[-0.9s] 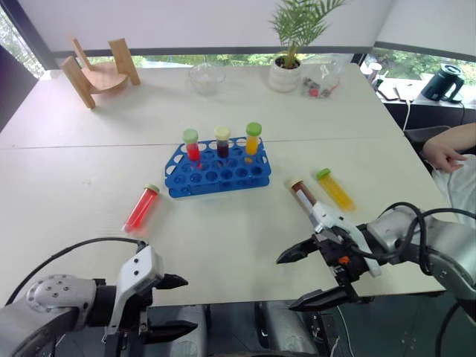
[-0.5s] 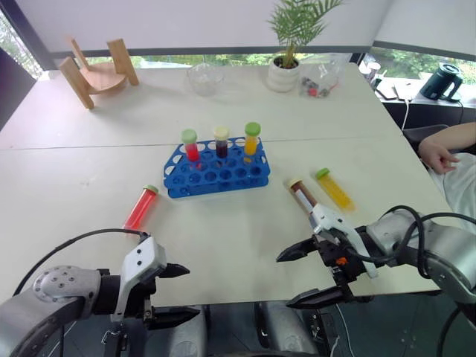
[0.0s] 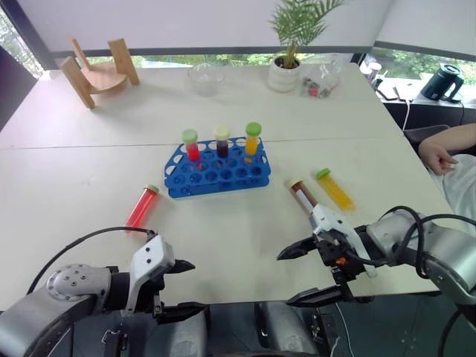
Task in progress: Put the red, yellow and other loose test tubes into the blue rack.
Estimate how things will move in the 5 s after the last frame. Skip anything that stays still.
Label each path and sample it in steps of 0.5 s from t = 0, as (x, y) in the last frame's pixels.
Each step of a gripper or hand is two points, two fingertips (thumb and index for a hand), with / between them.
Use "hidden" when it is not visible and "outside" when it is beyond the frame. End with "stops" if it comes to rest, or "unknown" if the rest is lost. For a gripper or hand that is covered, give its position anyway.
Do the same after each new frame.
yellow test tube with green cap: (335, 190) (335, 190) (335, 190) (325, 179) (280, 140) (257, 148) (253, 154) (257, 160) (249, 161) stops
brown test tube with cream cap: (307, 200) (307, 200) (307, 200) (306, 199) (299, 197) hidden hidden (309, 199) (301, 197) (293, 191) (241, 172)
left gripper: (196, 267)/(207, 306) (183, 219)/(195, 254) (196, 181)/(205, 224) (198, 193)/(207, 232) (178, 206)/(188, 241) (164, 197)/(174, 229) (165, 195)/(176, 227) (172, 194)/(183, 229) (187, 196)/(195, 236) (186, 200)/(197, 237) (161, 195)/(175, 228)
right gripper: (277, 259)/(286, 303) (296, 181)/(295, 216) (339, 163)/(328, 182) (318, 169)/(313, 177) (280, 126)/(268, 137) (262, 134)/(246, 141) (259, 140)/(243, 146) (297, 124)/(275, 148) (306, 182)/(296, 203) (286, 182)/(281, 192) (241, 157)/(233, 175)
human hand: (458, 162)/(454, 170) outside outside (460, 158)/(454, 166) outside (456, 158)/(452, 165) (457, 158)/(452, 166) (459, 160)/(455, 168) outside (449, 154)/(446, 162) (446, 153)/(443, 161)

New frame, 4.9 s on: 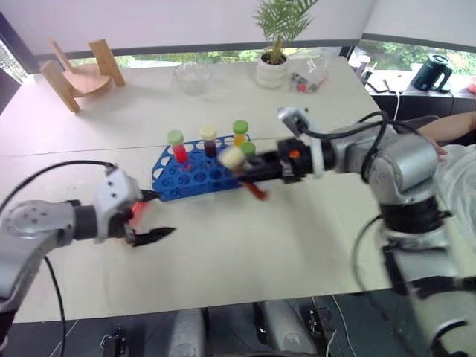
yellow test tube with green cap: (247, 161) hidden hidden hidden (250, 161) (250, 161) (250, 161) (250, 161) (250, 161) (260, 162) (262, 162)
brown test tube with cream cap: (244, 174) (230, 165) (216, 155) (213, 153) (215, 161) (216, 165) (217, 167) (218, 167) (219, 167) (228, 166) (230, 166)
red test tube with green cap: (132, 213) (132, 213) (132, 212) (132, 211) (132, 211) (132, 211) (132, 211) (123, 187) (111, 156) (132, 136) (165, 151)
left gripper: (162, 195)/(176, 228) (154, 193)/(169, 225) (146, 192)/(161, 221) (144, 190)/(159, 218) (146, 189)/(162, 217) (143, 190)/(154, 210) (138, 193)/(140, 199) (131, 175)/(133, 181) (118, 151)/(120, 155) (136, 132)/(143, 136) (165, 147)/(175, 151)
right gripper: (243, 158)/(236, 178) (232, 151)/(220, 166) (220, 144)/(205, 154) (218, 141)/(199, 151) (222, 145)/(197, 158) (223, 162)/(207, 189) (222, 187)/(225, 237) (231, 186)/(232, 232) (242, 181)/(239, 224) (251, 169)/(245, 208) (255, 164)/(248, 201)
human hand: (446, 152)/(443, 161) (447, 154)/(444, 162) (448, 155)/(445, 162) (449, 155)/(446, 163) (449, 155)/(445, 162) (448, 155)/(445, 162) (448, 155)/(445, 162) (450, 155)/(447, 162) (451, 155)/(448, 163) (461, 164)/(457, 170) (462, 165)/(458, 171)

